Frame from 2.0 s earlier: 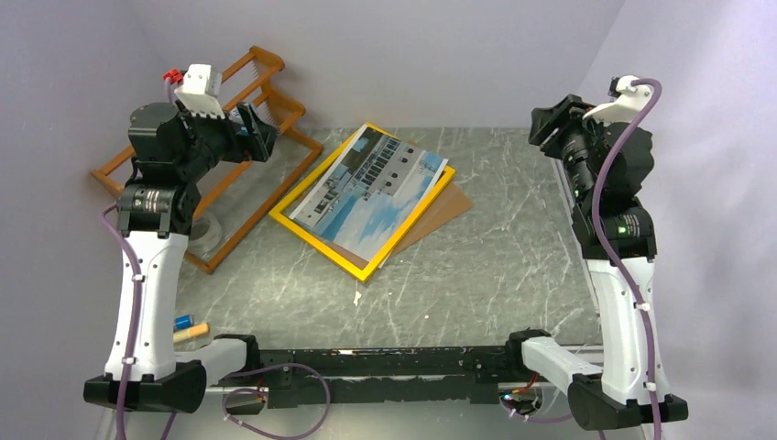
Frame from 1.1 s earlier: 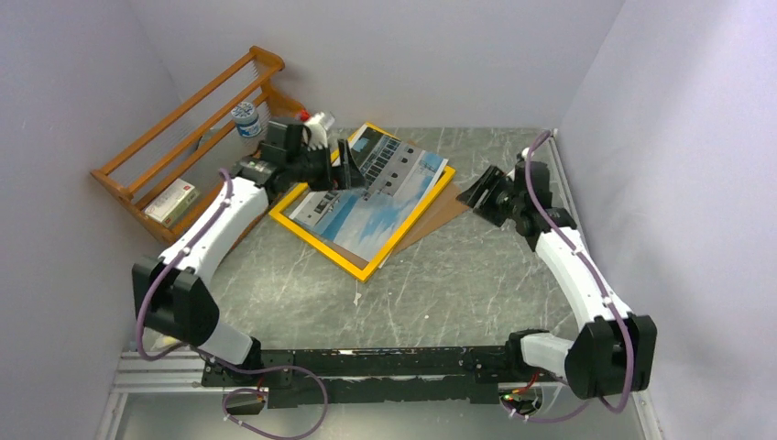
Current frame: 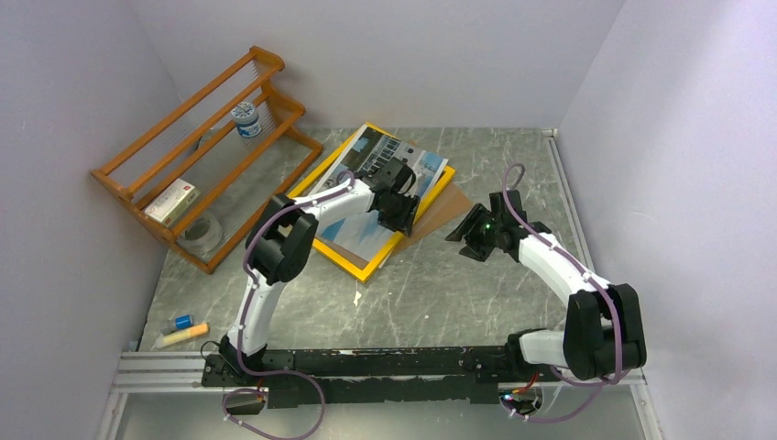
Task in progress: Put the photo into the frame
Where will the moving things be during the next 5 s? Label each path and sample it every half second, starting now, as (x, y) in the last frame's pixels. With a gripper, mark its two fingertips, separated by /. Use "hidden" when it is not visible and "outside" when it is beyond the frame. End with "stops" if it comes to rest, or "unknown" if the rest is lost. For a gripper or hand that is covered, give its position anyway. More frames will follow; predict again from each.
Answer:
yellow wooden picture frame: (364, 197) (367, 196) (374, 189) (375, 172) (380, 169) (402, 176) (426, 177) (441, 197) (477, 213) (486, 226) (486, 226)
robot's left gripper: (399, 232)/(410, 236) (405, 231)/(406, 231) (411, 219)/(414, 220) (411, 189)/(415, 191) (415, 181)/(418, 182) (424, 179)/(427, 179) (436, 165)/(437, 163) (421, 164)/(432, 155) (375, 177)/(400, 177) (340, 221)/(370, 222) (331, 227)/(362, 228)
robot's right gripper: (448, 238)/(461, 250) (451, 249)/(464, 260) (448, 231)/(461, 245) (437, 201)/(450, 223) (439, 162)/(449, 183) (435, 145)/(438, 158) (442, 136)/(442, 137) (447, 148)/(447, 152) (465, 157)/(469, 162) (450, 177)/(455, 181) (431, 186)/(436, 188)

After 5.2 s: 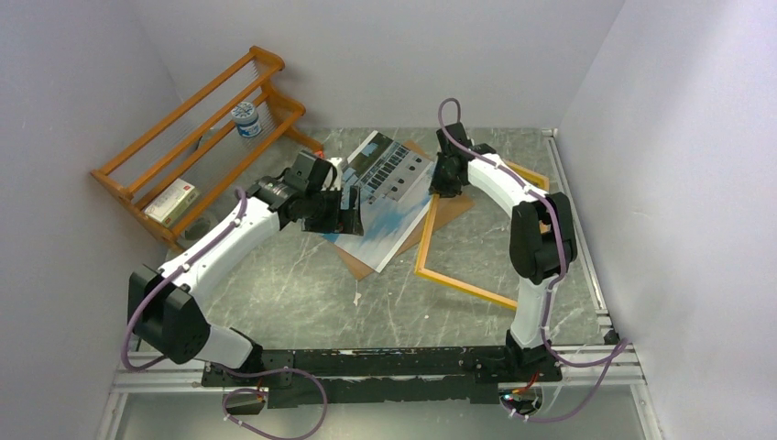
yellow wooden picture frame: (486, 226) (510, 238) stops
robot's left gripper: (331, 231)/(362, 232) (339, 237)/(369, 236) (343, 231)/(372, 230) (344, 224)/(372, 222) (341, 239)/(363, 237) (340, 246)/(359, 245) (335, 255)/(351, 253) (335, 254)/(354, 252) (336, 258)/(360, 248) (345, 262)/(357, 252) (336, 255)/(349, 243)
robot's right gripper: (434, 194)/(440, 195) (453, 216)/(458, 217) (459, 211)/(471, 214) (451, 191)/(464, 198) (405, 236)/(412, 243) (389, 258)/(398, 268) (376, 250)/(383, 260) (371, 241)/(376, 249) stops

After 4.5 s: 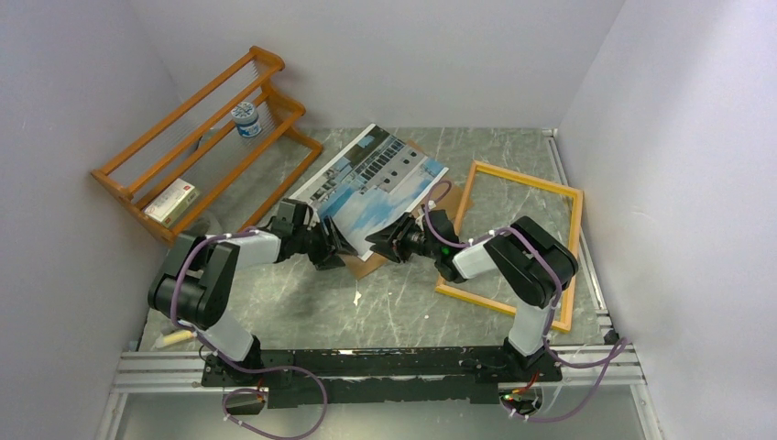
robot's left gripper: (345, 262)/(357, 252) (337, 255)/(349, 243) (328, 222)/(345, 211) (349, 206)/(364, 196) (356, 205)/(372, 196) (353, 202)/(370, 195) (348, 198)/(368, 192) (344, 202)/(363, 197) (315, 220)/(342, 212) (291, 244)/(318, 231) (298, 242)/(318, 223)
robot's right gripper: (366, 238)/(370, 246) (369, 238)/(375, 246) (405, 207)/(416, 217) (446, 171)/(458, 181) (444, 177)/(456, 185) (441, 175)/(452, 183) (422, 178)/(429, 186) (408, 186)/(415, 194) (411, 197)/(422, 204) (367, 202)/(385, 201) (366, 218)/(382, 214)

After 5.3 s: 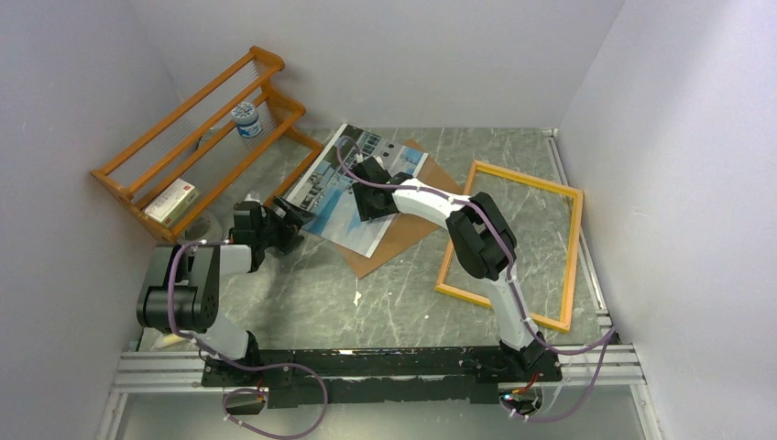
photo of building and sky: (354, 188) (354, 188) (354, 187) (353, 185) (357, 181) (344, 185) (344, 187) (356, 201) (388, 216) stops
clear plastic pane: (354, 188) (354, 188) (354, 187) (353, 185) (354, 181) (341, 185) (330, 187) (299, 190) (247, 177) (252, 171) (270, 174)
robot's left gripper: (302, 237)/(315, 216) (311, 229)/(312, 210) (313, 227)/(313, 219) (316, 221)/(316, 221) (316, 210)/(316, 210) (303, 198)/(303, 198) (294, 189)/(294, 189) (269, 195)/(269, 195) (225, 185)/(225, 185) (255, 151)/(255, 151) (278, 149)/(278, 149)
robot's right gripper: (367, 219)/(382, 215) (367, 220)/(382, 217) (368, 219)/(382, 216) (368, 219)/(382, 216) (373, 218)/(388, 217) (388, 210)/(406, 210) (363, 203)/(383, 197) (349, 208)/(370, 203) (332, 178)/(354, 171) (332, 158)/(358, 136) (369, 135)/(390, 103)

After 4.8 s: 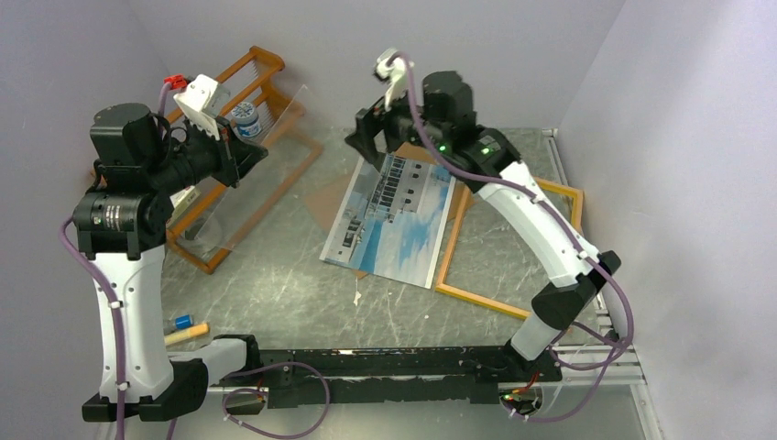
clear plastic pane: (256, 171) (286, 178) (310, 184) (328, 179) (348, 170) (368, 161) (479, 152) (553, 154) (564, 181) (549, 200) (540, 207)
robot's left gripper: (266, 149)/(266, 149) (283, 151)/(283, 151) (297, 141)/(297, 141) (304, 120)/(304, 120) (305, 117)/(305, 117) (284, 103)/(308, 115) (307, 141)/(331, 136) (405, 206)/(426, 203) (436, 233)/(454, 233) (444, 246)/(455, 248) (449, 242)/(449, 242)
robot's right gripper: (347, 138)/(374, 113) (365, 155)/(378, 121) (368, 169)/(377, 148) (386, 173)/(386, 171) (386, 166)/(386, 164) (402, 150)/(402, 150) (487, 129)/(487, 129) (560, 138)/(560, 138) (573, 168)/(573, 168) (562, 185)/(562, 185) (562, 193)/(562, 193)

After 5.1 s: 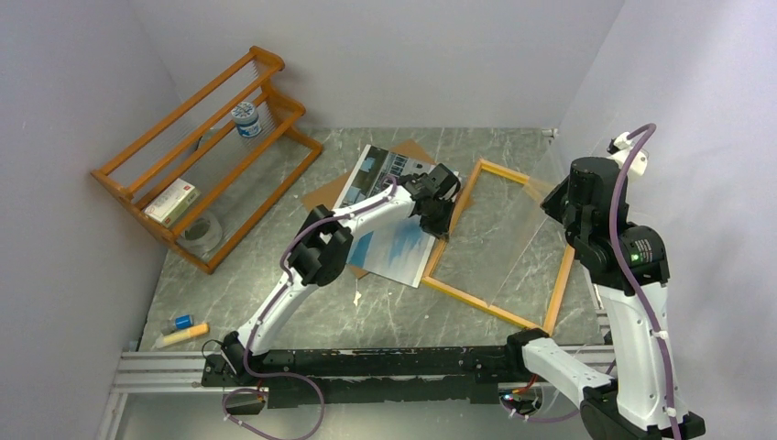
yellow wooden picture frame: (507, 242) (485, 237) (458, 234) (449, 234) stops
photo of building and sky: (386, 214) (377, 212) (367, 212) stops
clear plastic pane: (539, 207) (529, 205) (507, 200) (468, 184) (427, 184) (409, 189) (400, 182) (399, 195) (410, 222) (426, 233) (437, 232)
robot's left gripper: (445, 239)/(446, 239) (415, 230)/(416, 230) (391, 236)/(392, 236) (378, 231)/(389, 232) (345, 216)/(361, 214) (328, 213)/(351, 207) (326, 214)/(348, 207) (306, 205)/(329, 196) (316, 215)/(343, 206) (345, 222)/(366, 213) (364, 224)/(385, 219)
robot's right gripper: (557, 192)/(557, 192) (542, 188)/(542, 188) (521, 181)/(521, 181) (483, 153)/(483, 153) (462, 165)/(462, 165) (452, 165)/(452, 165) (456, 159)/(456, 159) (443, 148)/(443, 148) (459, 218)/(459, 218) (472, 215)/(472, 215) (482, 212)/(482, 212)

